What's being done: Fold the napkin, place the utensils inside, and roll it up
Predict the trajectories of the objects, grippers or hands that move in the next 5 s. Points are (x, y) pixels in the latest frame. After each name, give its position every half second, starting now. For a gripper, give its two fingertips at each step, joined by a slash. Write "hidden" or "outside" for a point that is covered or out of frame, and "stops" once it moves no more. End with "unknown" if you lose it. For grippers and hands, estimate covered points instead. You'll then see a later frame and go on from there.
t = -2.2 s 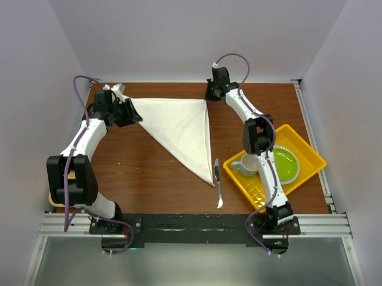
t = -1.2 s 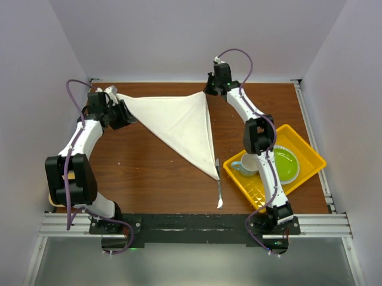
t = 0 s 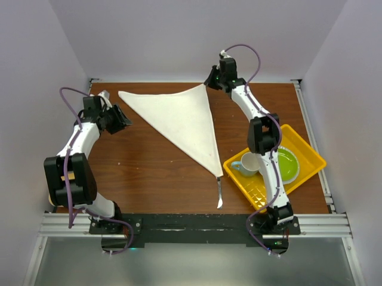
white cloth napkin: (181, 120) (183, 122) (183, 122) (182, 124) (180, 130) stops
robot's left gripper: (124, 127)/(131, 123) (130, 108)/(134, 105) (134, 96)/(136, 94) (129, 107)/(130, 106) (120, 102)/(125, 98) (147, 115)/(155, 111) (150, 121)/(157, 118) (149, 121)/(157, 118) (147, 120)/(154, 117) (145, 122)/(153, 118) (144, 124)/(152, 120)
robot's right gripper: (205, 83)/(206, 83) (206, 89)/(219, 94) (194, 129)/(203, 129) (189, 159)/(195, 157) (178, 143)/(193, 140) (200, 96)/(212, 97) (202, 96)/(209, 96) (204, 98)/(209, 98) (201, 98)/(208, 98) (203, 98)/(209, 99) (204, 101)/(208, 101)

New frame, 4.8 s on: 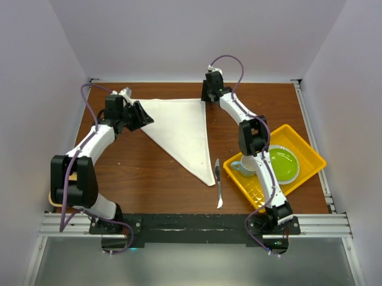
white cloth napkin: (180, 130) (180, 130) (180, 130) (180, 130) (180, 130) (180, 129) (180, 129) (180, 129) (178, 128) (176, 130) (169, 135)
robot's left gripper: (145, 124)/(153, 121) (142, 124)/(150, 121) (141, 126)/(149, 122) (143, 127)/(150, 124) (139, 127)/(147, 124) (139, 128)/(146, 125) (137, 128)/(144, 124) (137, 130)/(143, 126) (133, 126)/(139, 122) (110, 127)/(118, 121) (87, 136)/(95, 128)
robot's right gripper: (203, 99)/(208, 99) (206, 101)/(206, 101) (203, 102)/(203, 102) (200, 101)/(208, 101) (199, 102)/(208, 102) (203, 99)/(210, 99) (204, 100)/(206, 100) (204, 100)/(204, 100) (196, 87)/(196, 87) (164, 104)/(164, 104) (136, 129)/(136, 129)

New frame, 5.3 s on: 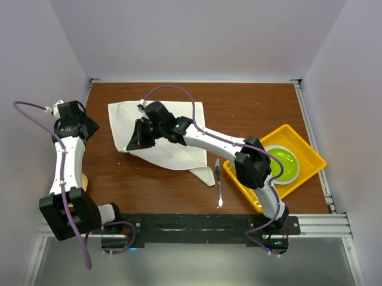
white cloth napkin: (162, 136) (161, 138) (161, 144) (167, 143) (171, 139) (174, 134) stops
robot's left gripper: (85, 137)/(94, 128) (85, 137)/(94, 129) (84, 137)/(93, 128) (91, 135)/(100, 126) (103, 134)/(111, 126) (107, 133)/(116, 125) stops
robot's right gripper: (128, 149)/(128, 149) (119, 147)/(119, 147) (112, 154)/(112, 154) (139, 135)/(139, 135) (174, 110)/(174, 110) (190, 104)/(190, 104) (200, 100)/(200, 100) (198, 101)/(198, 101) (197, 100)/(197, 100) (190, 98)/(190, 98) (170, 101)/(170, 101)

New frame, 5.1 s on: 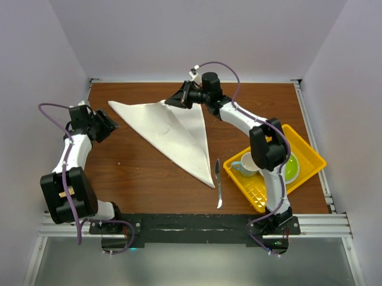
robot's left gripper: (110, 133)/(118, 126) (108, 132)/(117, 125) (109, 133)/(117, 125) (109, 132)/(117, 125) (109, 132)/(117, 124) (109, 132)/(117, 124) (109, 132)/(118, 125) (111, 132)/(120, 125) (113, 129)/(121, 122) (122, 111)/(123, 109) (124, 106)/(124, 106)
robot's right gripper: (166, 103)/(166, 103) (163, 100)/(163, 100) (175, 96)/(175, 96) (184, 93)/(184, 93) (190, 91)/(190, 91) (193, 94)/(193, 94) (197, 96)/(197, 96) (198, 104)/(199, 104) (198, 100)/(199, 101) (201, 95)/(210, 102) (194, 123)/(204, 123)

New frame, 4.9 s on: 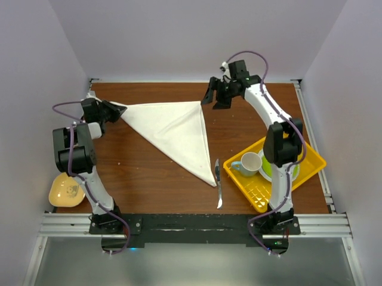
robot's left gripper: (125, 108)/(125, 108) (121, 104)/(121, 104) (120, 105)/(120, 105) (118, 107)/(118, 107) (127, 95)/(128, 95) (192, 100)/(192, 100) (189, 108)/(189, 108) (182, 104)/(182, 104) (174, 105)/(174, 105) (164, 110)/(164, 110) (149, 108)/(149, 108)
robot's right gripper: (201, 105)/(212, 109) (205, 163)/(213, 163) (201, 167)/(207, 166) (206, 185)/(210, 184) (193, 150)/(199, 149) (198, 125)/(199, 125) (193, 126)/(193, 126) (200, 135)/(200, 135) (187, 141)/(189, 142) (196, 152)/(198, 152) (189, 157)/(193, 157)

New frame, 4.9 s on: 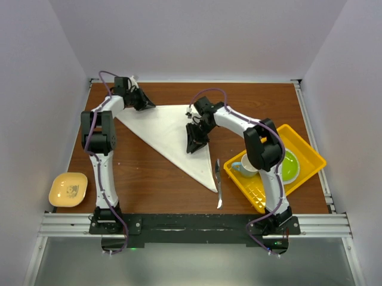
robot's left gripper: (155, 106)/(155, 106) (144, 109)/(144, 109) (136, 103)/(137, 103) (120, 108)/(120, 108) (113, 109)/(113, 109) (110, 108)/(112, 106) (157, 108)/(158, 108) (168, 112)/(168, 112) (166, 115)/(166, 115) (162, 114)/(164, 113) (157, 124)/(164, 122)
robot's right gripper: (188, 152)/(191, 152) (197, 166)/(200, 166) (189, 168)/(193, 167) (197, 180)/(201, 179) (197, 181)/(201, 180) (197, 176)/(208, 173) (213, 173)/(226, 170) (170, 128)/(172, 128) (175, 137)/(175, 137) (176, 135)/(185, 135) (213, 187)/(225, 183)

